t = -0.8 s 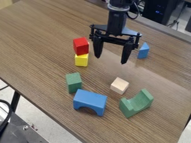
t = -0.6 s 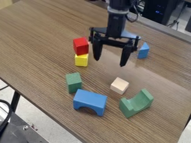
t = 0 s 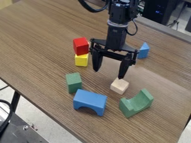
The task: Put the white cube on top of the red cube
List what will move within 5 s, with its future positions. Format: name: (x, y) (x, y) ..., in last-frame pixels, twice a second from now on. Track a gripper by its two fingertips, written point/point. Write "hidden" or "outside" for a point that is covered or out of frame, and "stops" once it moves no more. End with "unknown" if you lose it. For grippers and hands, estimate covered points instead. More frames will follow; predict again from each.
white wooden cube: (120, 86) (120, 86) (121, 86) (122, 86) (122, 87) (127, 60) (117, 38) (102, 25) (96, 28) (91, 34) (87, 35)
black robot gripper: (96, 71)/(120, 79) (96, 79)/(120, 87) (102, 82)/(124, 91) (108, 86)/(128, 94) (114, 88)/(129, 95) (117, 64)/(135, 69) (107, 43)/(125, 45) (93, 30)/(112, 30) (87, 33)/(105, 32) (82, 38)/(100, 37) (79, 40)/(96, 38)

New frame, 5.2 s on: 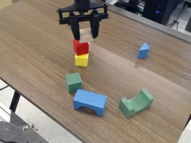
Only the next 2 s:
white wooden cube: (86, 35) (82, 33) (81, 35) (80, 37) (80, 39)
black robot gripper: (78, 40)/(95, 38) (74, 38)/(91, 36) (73, 39)/(89, 37) (72, 41)/(89, 39) (72, 43)/(89, 41)

